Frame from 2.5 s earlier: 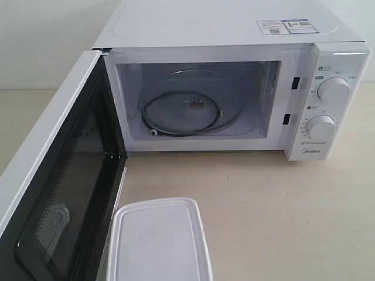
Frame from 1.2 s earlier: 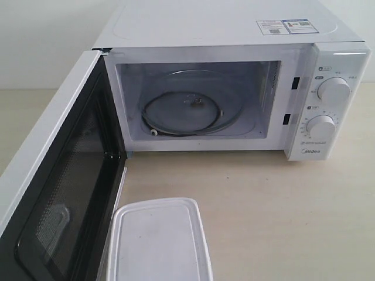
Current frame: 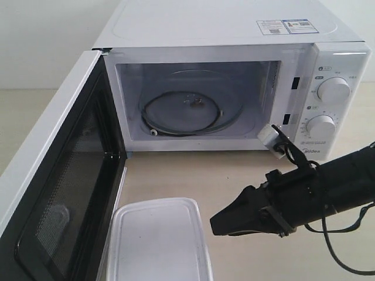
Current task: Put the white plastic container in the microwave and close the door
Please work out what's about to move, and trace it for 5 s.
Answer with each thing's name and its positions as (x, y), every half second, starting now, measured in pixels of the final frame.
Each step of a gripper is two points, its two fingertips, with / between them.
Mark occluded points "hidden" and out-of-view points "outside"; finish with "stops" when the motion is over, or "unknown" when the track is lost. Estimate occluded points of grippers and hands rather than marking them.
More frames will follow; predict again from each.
white plastic container: (159, 255) (157, 255) (154, 255) (154, 255) (154, 255) (152, 258) (151, 249) (159, 227) (184, 203) (187, 214) (187, 222)
robot's right gripper: (213, 227)/(228, 228) (206, 238)/(219, 240) (181, 246)/(198, 245) (181, 244)/(198, 243) (181, 244)/(199, 244) (184, 249)/(196, 249) (186, 246)/(192, 246) (196, 191)/(200, 191) (225, 177)/(230, 178) (233, 191)/(238, 192) (232, 215)/(238, 217)

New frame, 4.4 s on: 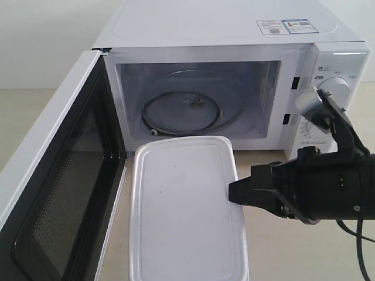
white plastic container: (187, 212) (187, 220) (181, 210) (177, 178) (187, 155) (196, 133) (196, 116) (190, 104) (189, 99) (189, 98) (192, 107)
robot's right gripper: (232, 189)/(236, 190) (233, 214)/(238, 215) (217, 195)/(222, 198) (231, 171)/(235, 175) (243, 159)/(247, 164) (228, 137)/(231, 142) (210, 118)/(212, 123) (210, 105)/(212, 110) (207, 104)/(209, 108) (206, 102)/(208, 107) (199, 96)/(209, 114)

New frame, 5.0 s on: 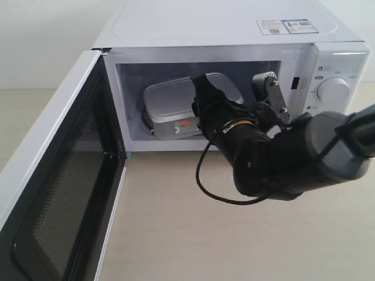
white plastic container: (192, 107) (192, 107) (192, 106) (191, 104) (189, 102) stops
robot's right gripper: (199, 96)/(209, 114) (213, 122)/(217, 122) (195, 122)/(195, 122) (182, 117)/(182, 117) (181, 109)/(181, 109) (195, 123)/(195, 123) (199, 173)/(200, 173) (220, 271)/(220, 271) (221, 279)/(221, 279) (223, 180)/(223, 180) (357, 172)/(358, 172)

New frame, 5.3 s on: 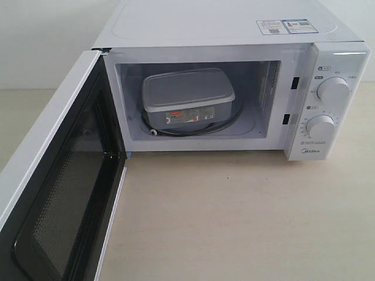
robot's left gripper: outside outside outside outside outside outside outside outside outside outside (6, 156)/(6, 158)

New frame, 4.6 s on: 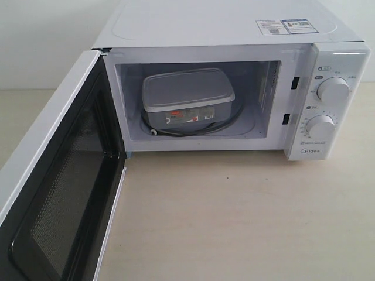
microwave door: (60, 189) (69, 192) (139, 188) (163, 163) (187, 137) (206, 117) stops
robot's left gripper: outside (12, 159)/(12, 161) (93, 121)/(94, 123) (150, 127)/(151, 128) (152, 136)/(153, 138) (92, 106)/(94, 108) outside outside outside stops
robot's right gripper: outside outside outside outside outside outside outside outside outside outside (257, 104)/(257, 104)

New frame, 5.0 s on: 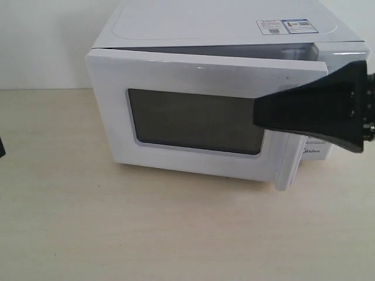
robot's right gripper: (257, 104)/(257, 104) (285, 115)/(285, 115) (320, 82)/(320, 83) (311, 21)/(311, 21) (263, 57)/(264, 58) (278, 84)/(278, 84) (224, 106)/(225, 107) (242, 102)/(242, 102) (236, 85)/(236, 85) (233, 79)/(233, 79) (248, 77)/(248, 77)

